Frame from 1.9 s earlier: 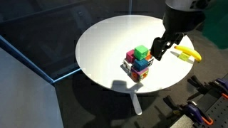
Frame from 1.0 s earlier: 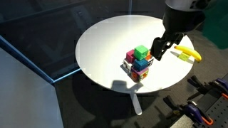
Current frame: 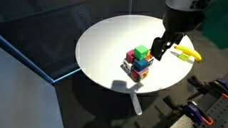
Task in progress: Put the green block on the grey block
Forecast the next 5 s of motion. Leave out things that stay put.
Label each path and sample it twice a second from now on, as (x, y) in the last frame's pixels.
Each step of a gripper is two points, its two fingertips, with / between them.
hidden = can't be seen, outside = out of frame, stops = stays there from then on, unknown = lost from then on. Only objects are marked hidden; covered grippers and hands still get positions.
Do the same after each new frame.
green block: (141, 52) (141, 52) (141, 52) (141, 52) (141, 52) (141, 52) (141, 52) (141, 52) (141, 52) (141, 51) (144, 44)
gripper: (176, 44)/(159, 58) (176, 44)/(159, 58) (176, 44)/(159, 58) (179, 40)/(161, 53) (172, 40)/(154, 48) (164, 43)/(148, 49) (156, 42)/(142, 48) (149, 42)/(136, 48) (147, 45)/(135, 51) (144, 49)/(137, 52) (145, 42)/(138, 45)

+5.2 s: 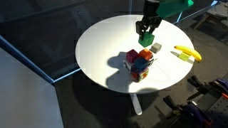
green block: (146, 39) (157, 34) (164, 38) (166, 38) (166, 39) (166, 38) (165, 39) (162, 40) (160, 41) (158, 42) (158, 42)
gripper: (149, 36)/(142, 40) (162, 32)/(153, 33) (169, 36)/(160, 36) (171, 37)/(162, 36) (172, 39)/(163, 37) (171, 38)/(163, 36) (171, 39)/(162, 37) (167, 40)/(160, 38) (164, 40)/(158, 38) (162, 42)/(156, 39) (162, 42)/(156, 39)

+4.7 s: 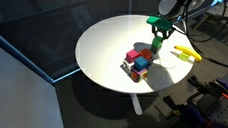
gripper: (162, 42)/(156, 39) (162, 41)/(156, 38) (162, 41)/(156, 39) (163, 42)/(156, 40) (165, 43)/(155, 38) (166, 39)/(154, 34) (170, 36)/(156, 33) (177, 34)/(162, 35) (189, 30)/(174, 33) (200, 24)/(184, 27) (206, 20)/(189, 22)

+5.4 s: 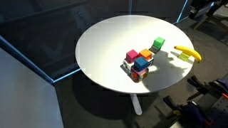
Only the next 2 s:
gripper: (208, 17)/(191, 19) (215, 16)/(201, 20) outside/(223, 17) outside/(227, 11) outside/(226, 11)

